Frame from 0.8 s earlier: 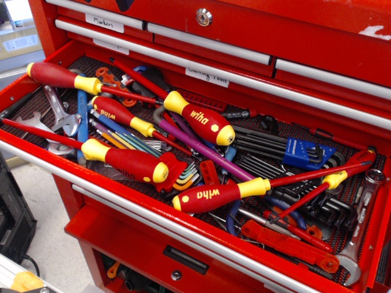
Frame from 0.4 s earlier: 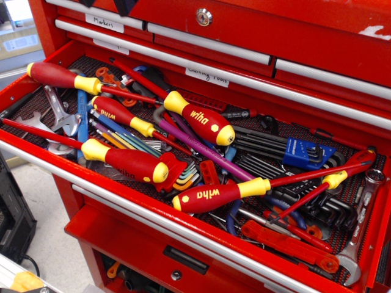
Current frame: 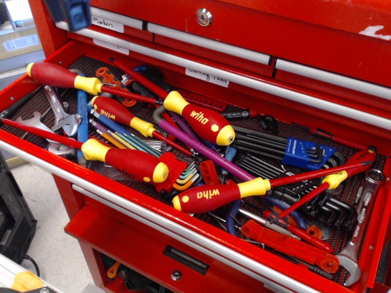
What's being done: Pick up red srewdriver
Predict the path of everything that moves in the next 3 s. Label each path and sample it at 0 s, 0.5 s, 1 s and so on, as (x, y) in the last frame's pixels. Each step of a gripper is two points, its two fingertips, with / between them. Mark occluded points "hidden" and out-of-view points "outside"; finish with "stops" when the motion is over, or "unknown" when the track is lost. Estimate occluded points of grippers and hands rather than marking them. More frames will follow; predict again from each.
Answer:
black robot gripper: (79, 29)/(60, 22) (59, 67)/(60, 48) (58, 75)/(68, 53) (61, 85)/(72, 63) (63, 90)/(71, 68) (64, 91)/(70, 70) (64, 92)/(70, 71)

